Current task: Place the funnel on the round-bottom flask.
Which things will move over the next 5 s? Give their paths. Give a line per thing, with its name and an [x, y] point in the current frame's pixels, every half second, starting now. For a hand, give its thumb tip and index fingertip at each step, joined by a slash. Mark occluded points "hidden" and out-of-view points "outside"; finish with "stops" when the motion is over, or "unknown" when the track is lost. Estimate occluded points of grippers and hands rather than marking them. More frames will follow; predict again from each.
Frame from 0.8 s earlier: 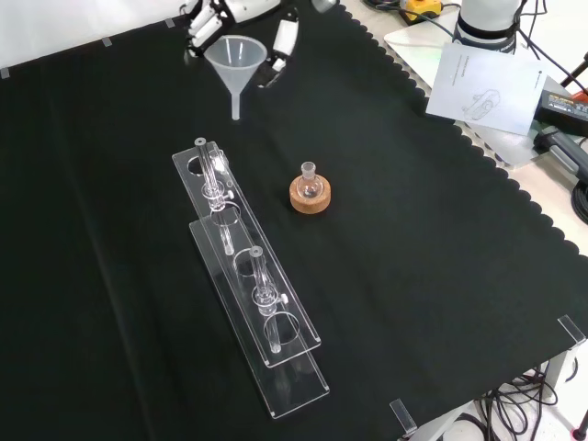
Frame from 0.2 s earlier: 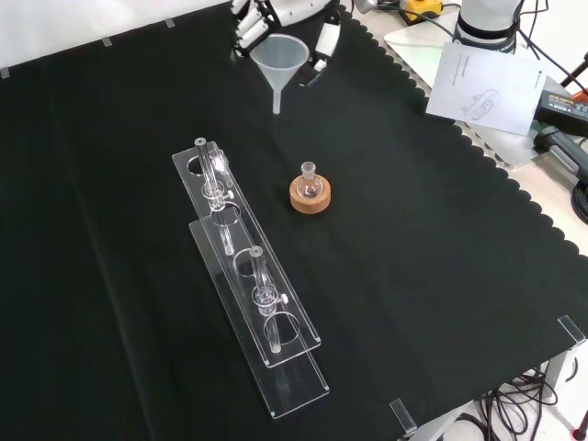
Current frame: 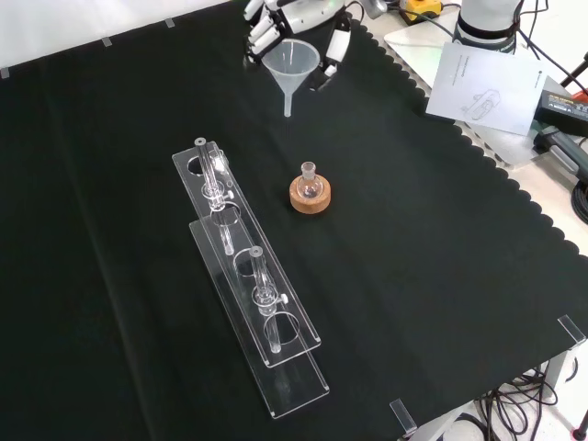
translucent plastic funnel: [290, 68] [303, 87] [306, 107] [310, 116] [313, 120] [317, 123] [311, 124] [310, 126] [311, 133] [312, 141] [310, 146]
white five-fingered robot hand: [317, 86]/[253, 62] [329, 103]/[268, 81] [331, 122]/[273, 103] [334, 131]/[277, 112] [337, 134]/[280, 116] [340, 137]/[283, 120] [335, 138]/[277, 121] [333, 140]/[276, 123] [334, 146]/[278, 131] [335, 153]/[279, 139] [333, 158]/[277, 144]

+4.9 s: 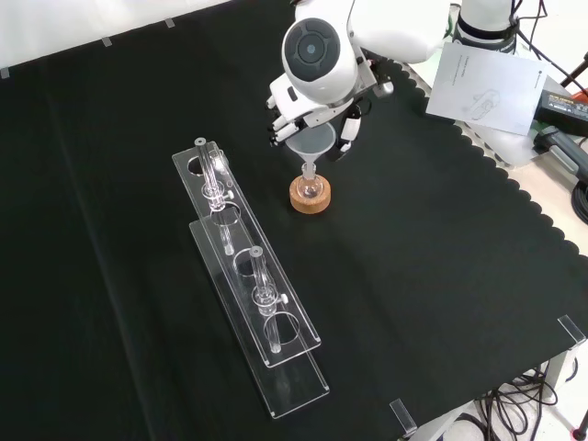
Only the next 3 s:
white five-fingered robot hand: [333, 157]/[277, 143] [333, 159]/[277, 146] [333, 160]/[277, 147] [335, 159]/[276, 148] [343, 161]/[273, 149] [353, 162]/[270, 147] [356, 153]/[272, 138]

